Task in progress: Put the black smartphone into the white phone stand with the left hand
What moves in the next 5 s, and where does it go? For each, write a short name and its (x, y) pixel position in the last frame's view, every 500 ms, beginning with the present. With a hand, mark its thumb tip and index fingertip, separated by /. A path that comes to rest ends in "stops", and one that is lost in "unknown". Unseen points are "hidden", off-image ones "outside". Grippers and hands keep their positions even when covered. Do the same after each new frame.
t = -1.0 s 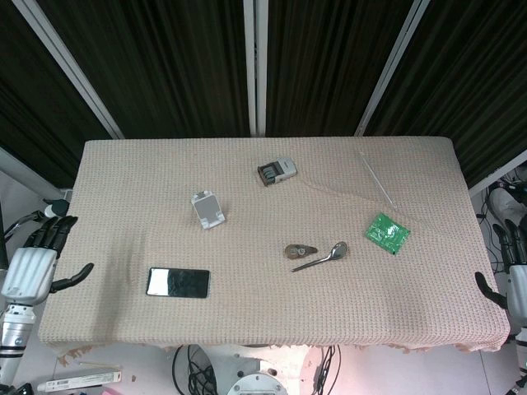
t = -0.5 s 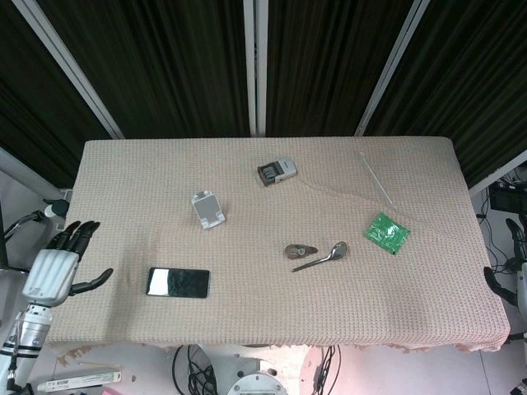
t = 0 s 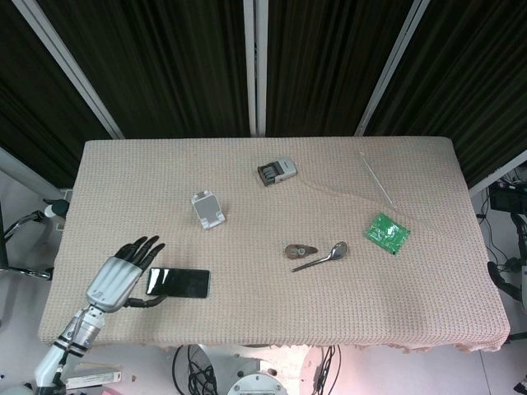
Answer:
black smartphone: (179, 283) (179, 283) (179, 283) (179, 283) (178, 283) (176, 281) (176, 276) (173, 272) (173, 268) (169, 243) (185, 209)
left robot hand: (166, 295)/(164, 244) (174, 300)/(176, 256) (170, 300)/(178, 259) (166, 299)/(178, 263) (164, 298)/(177, 265) (162, 295)/(175, 263) (160, 291)/(175, 259) (160, 288)/(174, 255) (160, 283)/(173, 251) (153, 257)/(170, 225) (163, 220)/(194, 192)
right robot hand: (490, 263)/(513, 214) (495, 263)/(522, 214) (493, 265)/(520, 217) (494, 267)/(518, 218) (491, 268)/(516, 218) (490, 268)/(513, 219) (491, 267)/(514, 218) (492, 268)/(516, 219) (493, 268)/(518, 220) (495, 269)/(520, 220) (498, 272)/(525, 225)

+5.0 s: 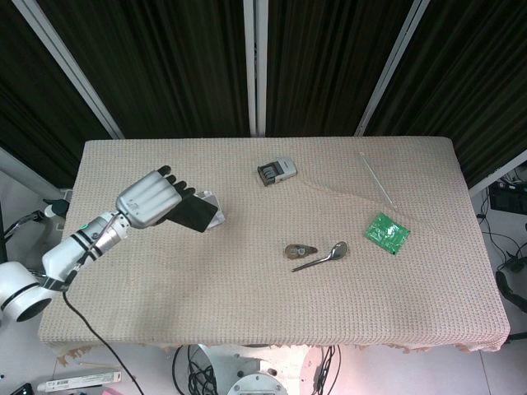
black smartphone: (185, 209) (202, 202) (203, 202) (207, 204) (205, 206) (206, 206) (207, 204) (207, 203) stops
left robot hand: (163, 220)/(194, 192) (187, 210)/(218, 193) (189, 208)/(221, 196) (193, 210)/(224, 203) (191, 212)/(223, 208) (192, 211)/(223, 208) (193, 209)/(225, 206) (192, 208)/(225, 203) (189, 207)/(222, 201) (188, 205)/(227, 192) (189, 207)/(234, 189)

